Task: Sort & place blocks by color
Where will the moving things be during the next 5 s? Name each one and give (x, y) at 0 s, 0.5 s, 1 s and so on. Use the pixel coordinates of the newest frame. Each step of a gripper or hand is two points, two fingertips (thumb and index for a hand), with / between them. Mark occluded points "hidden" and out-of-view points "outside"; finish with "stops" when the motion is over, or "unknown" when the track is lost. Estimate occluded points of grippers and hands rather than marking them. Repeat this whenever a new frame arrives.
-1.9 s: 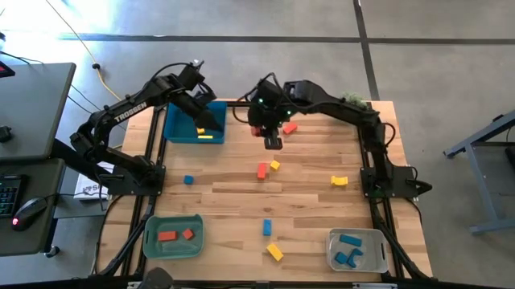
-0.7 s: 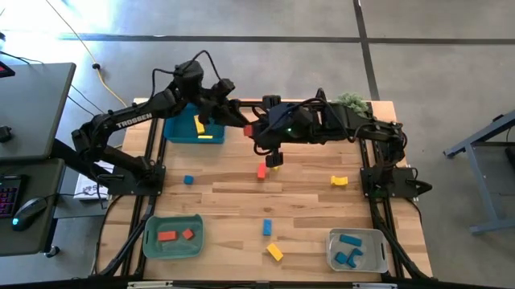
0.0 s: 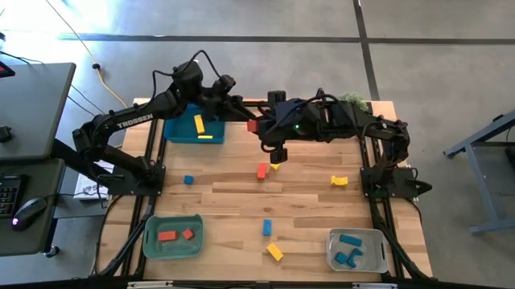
red cube: (253, 126) (250, 119) (250, 121) (250, 123) (250, 129) (231, 147) (215, 166) (198, 186) hidden hidden hidden
robot's left gripper: (254, 117)/(249, 119) (256, 123)/(249, 126) (255, 121)/(249, 124) (254, 122)/(251, 124) (253, 128)/(251, 130) (236, 145)/(237, 148) (209, 162)/(209, 166) (195, 184)/(197, 188) (183, 202)/(185, 205) (178, 211)/(180, 215) (175, 212)/(180, 219)
robot's right gripper: (253, 131)/(253, 123) (250, 124)/(249, 117) (249, 125)/(248, 118) (249, 126)/(248, 117) (259, 135)/(259, 120) (278, 143)/(281, 130) (286, 163)/(290, 151) (306, 179)/(307, 167) (327, 179)/(329, 167) (336, 180)/(338, 169) (336, 184)/(335, 173)

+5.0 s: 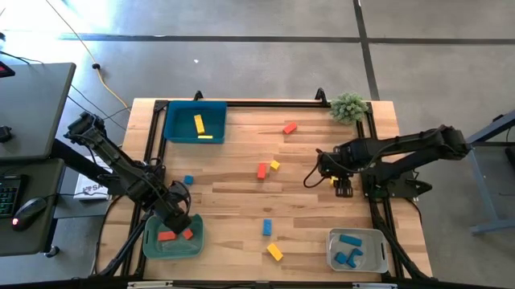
red cube: (188, 234) (195, 245) stops
yellow arch block: (339, 181) (339, 181) (339, 181) (339, 181) (339, 181) (335, 182) (312, 176) (274, 164) (255, 155) (239, 157) (233, 158)
robot's left gripper: (175, 212)/(180, 219) (174, 211)/(180, 219) (174, 211)/(180, 220) (175, 211)/(180, 220) (175, 211)/(180, 220) (173, 212)/(178, 222) (184, 201)/(188, 210) (204, 177)/(207, 186) (225, 160)/(225, 170) (228, 159)/(226, 169) (232, 154)/(230, 163)
robot's right gripper: (336, 184)/(335, 173) (335, 186)/(334, 176) (334, 184)/(334, 174) (333, 184)/(334, 174) (334, 182)/(334, 177) (334, 186)/(335, 181) (305, 177)/(306, 173) (273, 160)/(273, 155) (250, 153)/(252, 148) (235, 157)/(236, 152) (230, 156)/(230, 151)

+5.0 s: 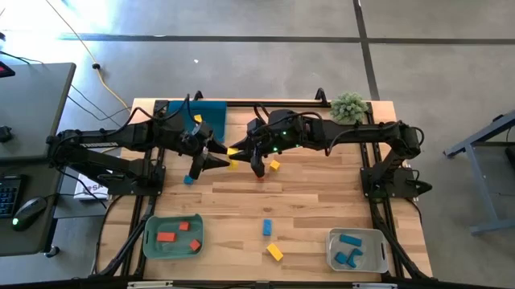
yellow arch block: (233, 158) (231, 153) (230, 153) (227, 149) (216, 132) (211, 127) (208, 127) (205, 126) (208, 126) (213, 126) (216, 126)
robot's left gripper: (232, 154)/(230, 163) (232, 151)/(231, 161) (232, 154)/(231, 158) (228, 152)/(228, 156) (216, 134)/(218, 137) (207, 123)/(210, 126) (203, 124)/(206, 125) (199, 125)/(203, 127) (197, 124)/(204, 127) (201, 127)/(208, 129) (202, 127)/(208, 130)
robot's right gripper: (230, 156)/(230, 151) (228, 152)/(229, 147) (228, 151)/(229, 146) (228, 152)/(231, 141) (240, 132)/(245, 122) (258, 104)/(263, 94) (272, 101)/(275, 91) (274, 116)/(274, 107) (284, 129)/(280, 120) (291, 132)/(287, 123) (295, 132)/(291, 125)

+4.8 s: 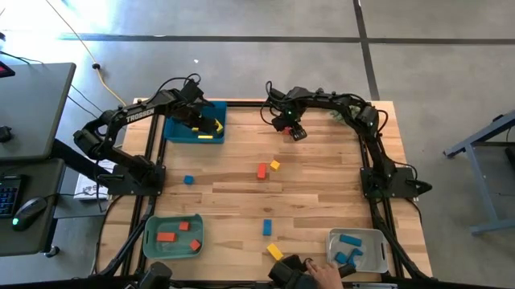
human hand: (311, 276)/(307, 262) (309, 281)/(305, 269) (307, 286)/(303, 277) outside outside outside outside outside outside outside outside
robot's left gripper: (202, 128)/(208, 130) (202, 127)/(208, 130) (211, 132)/(216, 133) (223, 136)/(228, 137) (236, 143)/(241, 145) (243, 159)/(247, 162) (248, 168)/(251, 171) (252, 164)/(255, 167) (254, 162)/(256, 164) (254, 165)/(255, 165) (244, 172)/(245, 172)
robot's right gripper: (294, 133)/(290, 125) (294, 131)/(292, 127) (290, 133)/(289, 129) (282, 137)/(280, 133) (270, 150)/(269, 145) (262, 165)/(261, 160) (253, 168)/(253, 162) (255, 166)/(255, 161) (255, 167)/(255, 162) (256, 165)/(256, 159) (256, 172)/(257, 162)

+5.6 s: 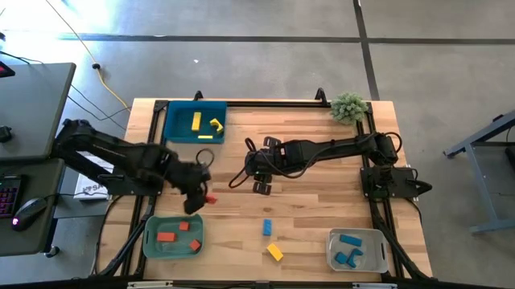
red rectangular block: (208, 199) (187, 218) (179, 229) (187, 236) stops
robot's left gripper: (208, 198)/(208, 199) (183, 218)/(183, 219) (172, 227)/(172, 230) (172, 224)/(173, 231) (178, 218)/(179, 227) (187, 205)/(187, 213) (191, 197)/(192, 205) (193, 193)/(194, 201) (196, 187)/(197, 194) (203, 171)/(205, 178) (218, 149)/(220, 155)
robot's right gripper: (255, 171)/(258, 162) (261, 164)/(265, 156) (274, 158)/(279, 151) (273, 162)/(278, 154) (271, 163)/(276, 154) (275, 168)/(280, 160) (272, 163)/(276, 155) (270, 163)/(273, 155) (271, 163)/(272, 159) (266, 159)/(267, 154) (250, 132)/(251, 127)

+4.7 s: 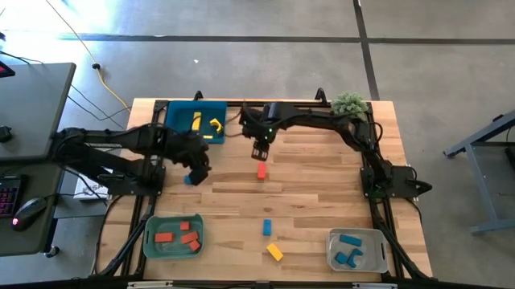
yellow cube: hidden (246, 113) (242, 112) (236, 106) (229, 98) (227, 95) (224, 88) (224, 86) hidden hidden hidden
human hand: outside outside outside outside outside (265, 287)/(268, 285) (256, 287)/(257, 284) (256, 287)/(257, 284) outside outside outside
robot's left gripper: (208, 162)/(211, 169) (221, 136)/(224, 142) (223, 111)/(226, 113) (221, 100)/(222, 100) (221, 98)/(222, 96) (227, 93)/(227, 90) (227, 91)/(226, 88) (227, 90)/(226, 89) (227, 95)/(227, 94) (208, 112)/(211, 112) (194, 118)/(197, 120)
robot's right gripper: (259, 149)/(261, 144) (248, 122)/(249, 118) (244, 117)/(243, 112) (237, 115)/(235, 110) (230, 104)/(228, 99) (227, 101)/(226, 95) (223, 94)/(222, 87) (223, 93)/(222, 87) (230, 97)/(229, 86) (236, 107)/(236, 97) (239, 123)/(241, 113)

